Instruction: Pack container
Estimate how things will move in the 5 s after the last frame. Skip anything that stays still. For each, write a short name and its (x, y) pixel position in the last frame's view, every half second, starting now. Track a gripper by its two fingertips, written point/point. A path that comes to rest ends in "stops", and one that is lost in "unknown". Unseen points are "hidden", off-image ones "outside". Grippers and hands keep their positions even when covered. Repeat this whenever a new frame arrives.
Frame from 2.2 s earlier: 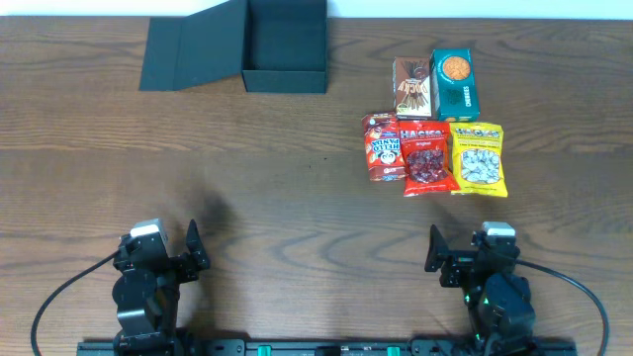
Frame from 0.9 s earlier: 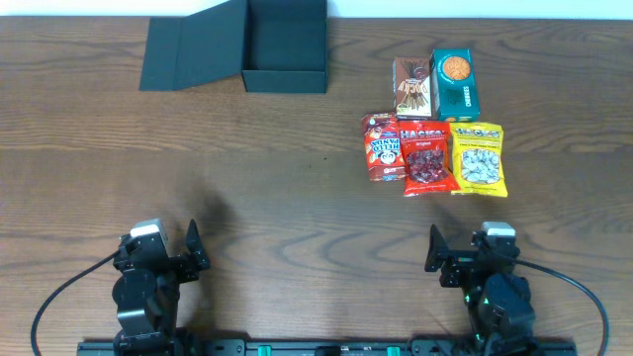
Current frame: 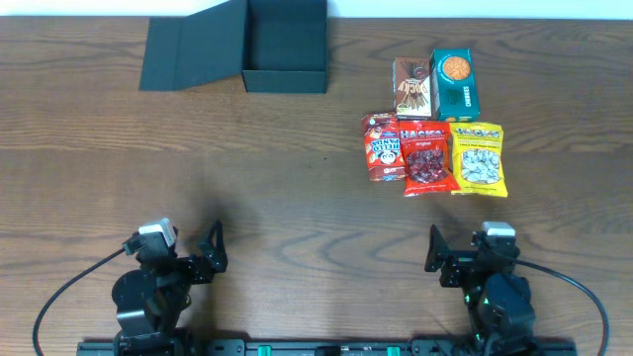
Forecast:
dark green box with hinged lid: (237, 47) (237, 47) (237, 47) (237, 47) (237, 47) (237, 47) (237, 47) (237, 47) (237, 47) (237, 53) (237, 61)
robot's left gripper: (177, 229)/(218, 222) (177, 198)/(216, 197) (185, 176)/(221, 166) (218, 87)/(250, 72) (283, 65)/(305, 34) (293, 58)/(309, 24) (281, 90)/(289, 51) (272, 80)/(276, 40) (278, 95)/(284, 58) (277, 97)/(280, 72) (267, 103)/(270, 93)

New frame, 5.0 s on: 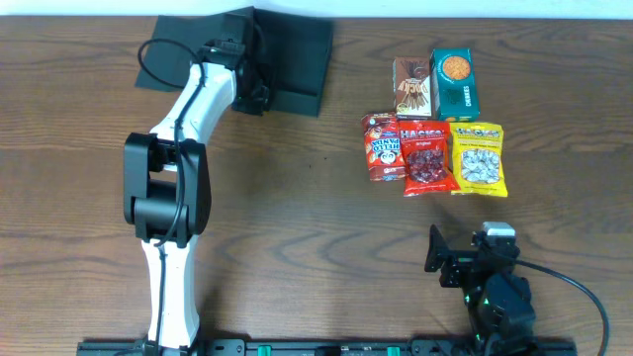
dark green box with hinged lid: (237, 61) (236, 81) (236, 101) (237, 102) (241, 96) (242, 94) (242, 94) (251, 96) (266, 98) (281, 101) (308, 111)
robot's left gripper: (267, 103)/(270, 93) (247, 131)/(249, 128) (226, 154)/(231, 150) (227, 152)/(234, 147) (251, 147)/(259, 139) (254, 146)/(265, 134) (262, 145)/(273, 132) (264, 149)/(265, 148) (243, 151)/(244, 151) (241, 147)/(242, 147) (261, 156)/(262, 156)

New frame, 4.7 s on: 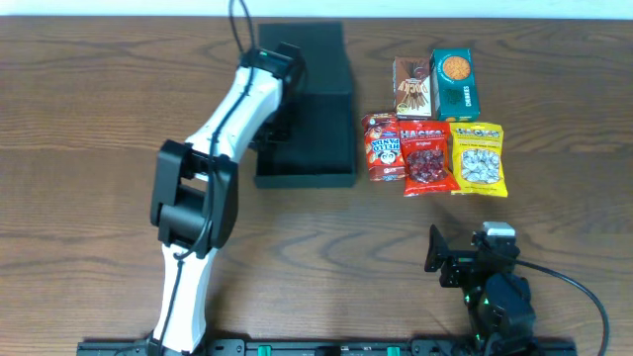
robot's left gripper: (256, 148)/(257, 149) (260, 159)/(261, 159) (239, 147)/(265, 147) (222, 61)/(258, 52) (147, 40)/(186, 20) (137, 37)/(176, 15) (136, 30)/(176, 7) (133, 31)/(178, 5) (133, 31)/(178, 5) (137, 40)/(181, 15) (137, 41)/(181, 16)
robot's right gripper: (433, 227)/(484, 228) (433, 227)/(484, 228) (433, 227)/(484, 228) (433, 227)/(484, 228) (434, 223)/(484, 224) (453, 193)/(493, 188) (487, 153)/(533, 161) (464, 46)/(520, 53) (448, 58)/(494, 59) (439, 85)/(482, 84) (434, 95)/(474, 93)

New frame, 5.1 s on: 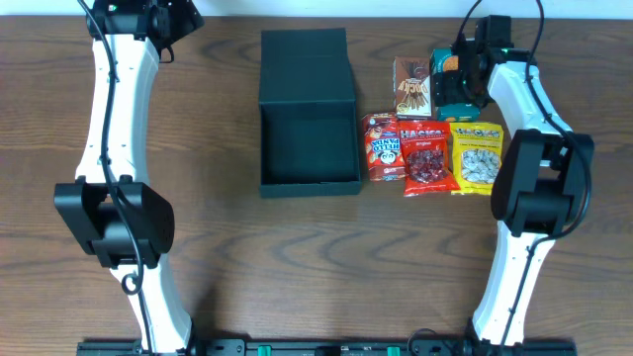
teal cookie box: (455, 85) (454, 84) (396, 89) (338, 95) (313, 111) (299, 127) (295, 137) (292, 146) (290, 149) (288, 149) (283, 150)
robot's left gripper: (138, 41)/(181, 16) (137, 41)/(181, 16) (137, 41)/(181, 16) (125, 43)/(168, 16) (117, 48)/(160, 21) (118, 49)/(160, 21) (121, 48)/(163, 21) stops
robot's right gripper: (436, 95)/(471, 93) (440, 93)/(469, 91) (426, 57)/(457, 53) (328, 96)/(356, 91) (289, 124)/(318, 120) (284, 144)/(314, 141) (280, 154)/(315, 151) (286, 150)/(309, 147) (319, 146)/(321, 145) (309, 150)/(309, 150) (304, 164)/(304, 164)

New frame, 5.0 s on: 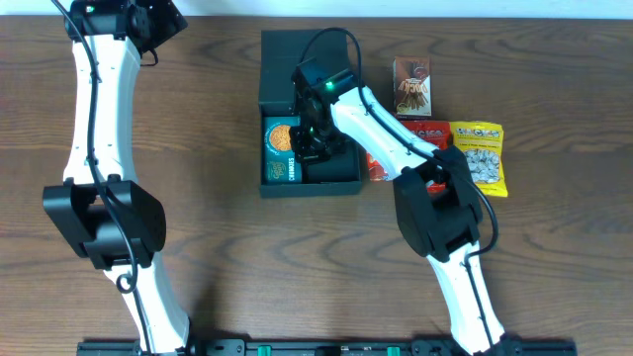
brown Pocky box: (412, 88) (412, 88) (412, 88) (412, 88) (412, 88) (412, 88) (379, 99) (345, 110) (329, 141) (328, 154) (329, 155)
robot's right gripper: (304, 164)/(304, 164) (330, 104)/(330, 104) (416, 67)/(450, 65) (394, 76)/(436, 72) (391, 95)/(432, 91) (396, 95)/(425, 92) (398, 70)/(427, 68) (340, 103)/(368, 97) (314, 150)/(340, 147) (308, 156)/(353, 155) (332, 136)/(332, 136)

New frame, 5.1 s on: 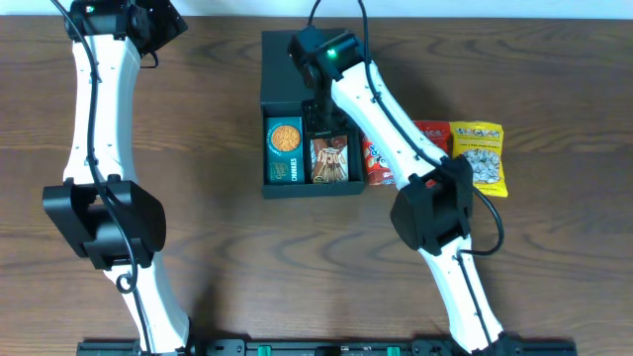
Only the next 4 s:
red Hello Panda pack: (383, 150) (383, 150) (383, 150) (383, 150) (383, 150) (383, 146) (382, 136) (382, 126) (351, 108)
robot's right gripper: (332, 137)/(332, 137) (329, 162)/(329, 162) (328, 142)/(328, 142) (415, 96)/(415, 96) (388, 139)/(421, 137) (363, 149)/(405, 141) (368, 154)/(396, 149) (369, 134)/(394, 129) (344, 101)/(370, 98)

